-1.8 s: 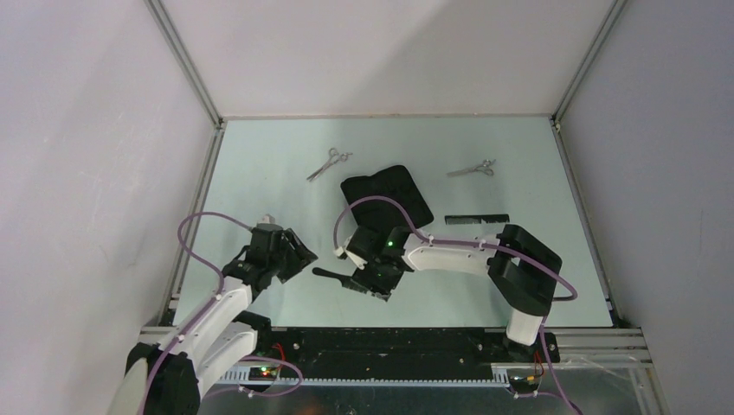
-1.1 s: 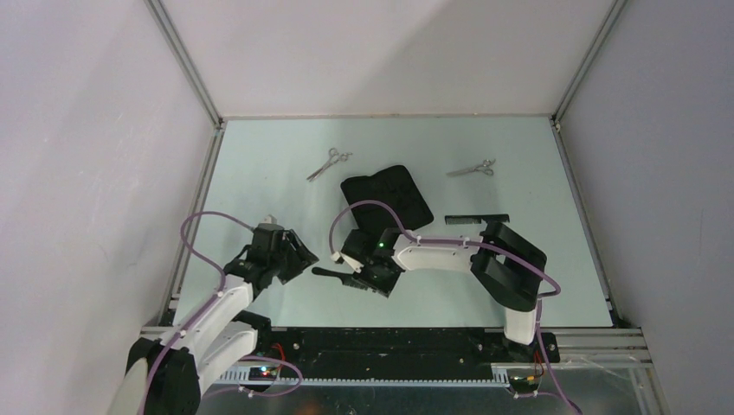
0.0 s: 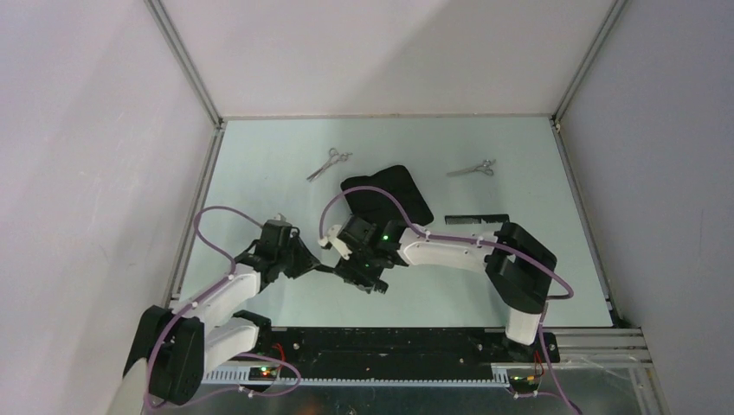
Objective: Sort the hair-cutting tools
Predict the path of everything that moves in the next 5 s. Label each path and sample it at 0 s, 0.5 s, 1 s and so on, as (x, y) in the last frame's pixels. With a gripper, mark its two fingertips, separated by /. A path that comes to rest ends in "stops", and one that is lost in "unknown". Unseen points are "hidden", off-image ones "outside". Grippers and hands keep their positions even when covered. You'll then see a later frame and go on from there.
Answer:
black comb with handle: (351, 279) (354, 279) (356, 279) (356, 279) (356, 280) (358, 283) (360, 282) (364, 281) stops
robot's left gripper: (312, 267)/(318, 262) (315, 268)/(321, 264) (277, 272)/(292, 258) (228, 253)/(255, 230) (201, 263)/(230, 237) (199, 262)/(228, 236) (198, 262)/(227, 237) (199, 260)/(228, 235) (200, 260)/(229, 235) (200, 259)/(230, 234) (227, 245)/(260, 230)
robot's right gripper: (361, 287)/(372, 265) (348, 283)/(356, 263) (349, 284)/(355, 266) (350, 285)/(355, 268) (351, 286)/(355, 271) (358, 290)/(361, 278) (361, 284)/(361, 284) (364, 285)/(367, 270) (369, 286)/(373, 270) (370, 284)/(373, 270) (373, 268)/(381, 252)

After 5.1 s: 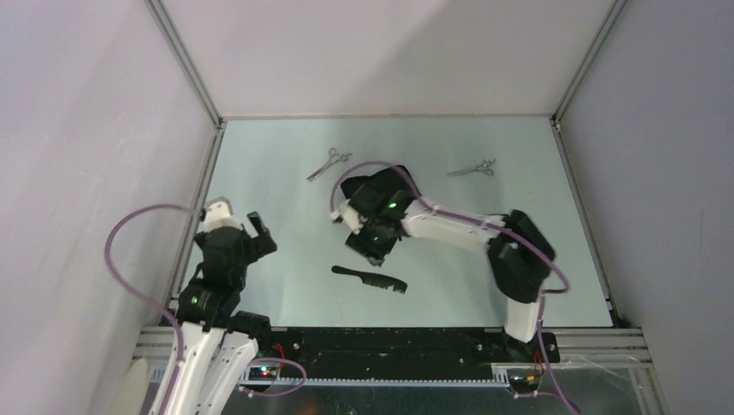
black comb with handle: (369, 279) (369, 279) (369, 279) (369, 279) (371, 275) (374, 269) (377, 263) stops
robot's left gripper: (232, 243)/(266, 230) (308, 232)/(336, 249) (362, 251)/(371, 282) (377, 263)/(379, 290) (377, 268)/(378, 287) (377, 266)/(383, 275) (380, 257)/(387, 263) (384, 259)/(386, 260) (375, 249)/(391, 262) (378, 252)/(391, 264) (382, 256)/(389, 264)
robot's right gripper: (374, 262)/(383, 246) (423, 226)/(446, 216) (458, 216)/(492, 208) (500, 225)/(539, 226) (511, 228)/(550, 233) (508, 227)/(547, 232) (504, 227)/(542, 231) (457, 236)/(487, 236) (444, 245)/(471, 246) (439, 247)/(466, 250) (428, 249)/(452, 257)

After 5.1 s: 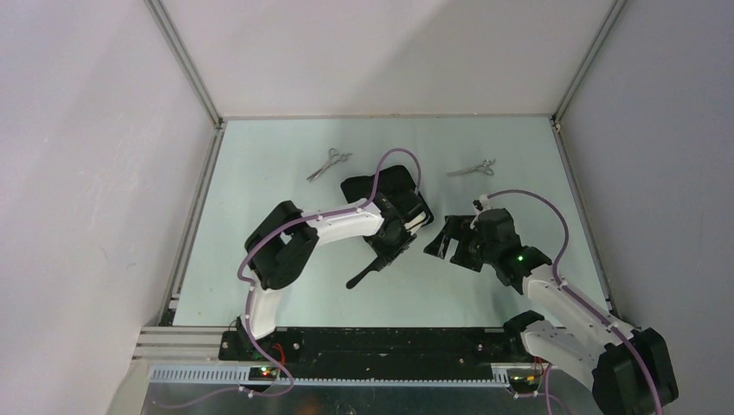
black comb with handle: (377, 263) (377, 263) (379, 265) (381, 266) (383, 268) (385, 270) (413, 258) (409, 256) (405, 255) stops
robot's left gripper: (382, 257)/(390, 264) (383, 258)/(390, 263) (386, 260)/(393, 265) (386, 260)/(393, 265) (386, 260)/(393, 264) (387, 262)/(396, 268) (371, 235)/(389, 244) (374, 229)/(389, 237) (383, 229)/(396, 237) (395, 233)/(405, 240) (388, 232)/(400, 242)
robot's right gripper: (425, 250)/(449, 259) (411, 249)/(432, 259) (403, 249)/(419, 259) (398, 240)/(409, 250) (398, 241)/(402, 245) (406, 249)/(406, 249) (430, 229)/(430, 229) (424, 223)/(424, 223) (418, 221)/(418, 221) (410, 228)/(410, 228) (411, 227)/(411, 227)

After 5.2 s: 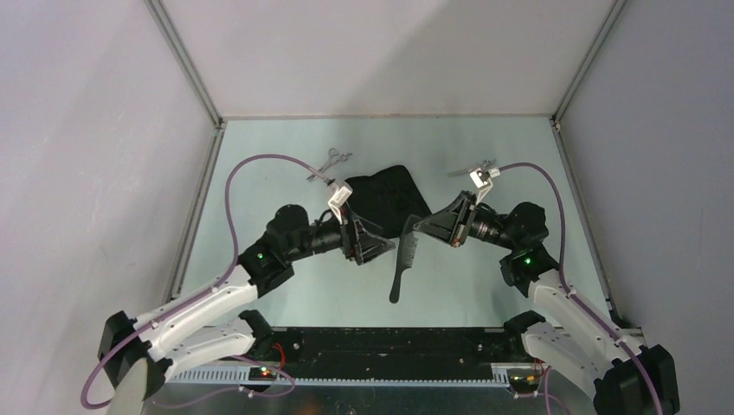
black comb with handle: (404, 257) (404, 244) (403, 237) (390, 211) (378, 210) (383, 220) (386, 221) (399, 213) (421, 202) (431, 213) (431, 213)
robot's left gripper: (383, 230)/(395, 244) (394, 259)/(400, 281) (399, 271)/(399, 271) (365, 229)/(365, 229) (345, 213)/(345, 213) (353, 218)/(353, 218) (354, 216)/(354, 216) (353, 212)/(355, 220) (338, 191)/(358, 217) (341, 170)/(363, 180) (347, 179)/(364, 187)
robot's right gripper: (413, 223)/(413, 223) (416, 213)/(416, 213) (418, 214)/(418, 214) (428, 213)/(438, 208) (417, 212)/(429, 220) (417, 204)/(426, 213) (416, 217)/(418, 220) (418, 219)/(418, 219) (458, 206)/(458, 206) (463, 217)/(463, 217) (463, 216)/(463, 216)

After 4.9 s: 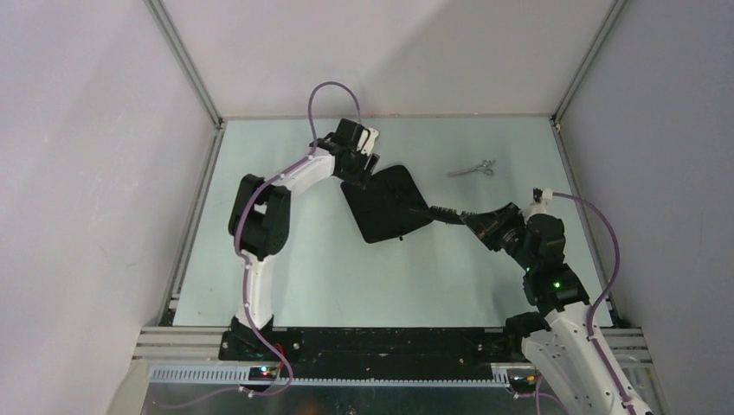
black comb with handle: (431, 213) (428, 216) (417, 228) (407, 235) (406, 243) (397, 244) (387, 247) (381, 249) (378, 250) stops
black zippered tool case: (388, 203) (385, 205) (380, 209) (374, 219) (373, 219) (372, 221) (379, 224) (380, 226) (378, 229) stops
robot's left gripper: (347, 176)/(365, 185) (346, 189)/(354, 193) (338, 227)/(343, 228) (340, 250)/(347, 252) (325, 238)/(339, 238) (332, 247)/(336, 246) (342, 248)/(342, 248) (340, 256)/(340, 256) (342, 259)/(342, 259) (337, 259)/(337, 259) (310, 252)/(331, 244)
robot's right gripper: (463, 216)/(463, 216) (460, 217)/(460, 217) (447, 229)/(447, 229) (440, 232)/(440, 232) (440, 240)/(440, 240) (430, 239)/(430, 239) (410, 243)/(410, 243) (404, 248)/(405, 248) (409, 246)/(420, 250) (420, 242)/(437, 243) (452, 216)/(480, 220)

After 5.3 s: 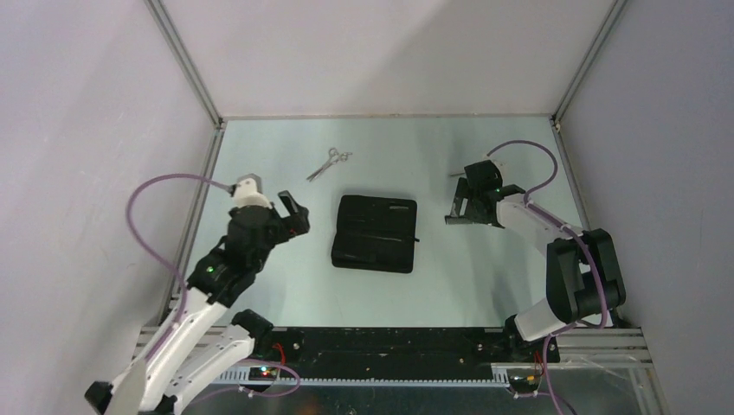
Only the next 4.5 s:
straight black comb: (477, 219) (477, 219) (477, 219) (477, 219) (477, 219) (476, 219) (456, 241) (443, 255) (442, 261) (442, 264)
robot's left gripper: (273, 219)/(305, 209) (239, 230)/(276, 223) stops
robot's right gripper: (461, 213)/(491, 221) (458, 208)/(488, 219) (459, 211)/(489, 221) (496, 204)/(520, 223) (494, 210)/(513, 227) (488, 211)/(498, 218) (460, 218)/(467, 219) (446, 250)/(459, 246) (434, 260)/(461, 263) (439, 255)/(467, 266)

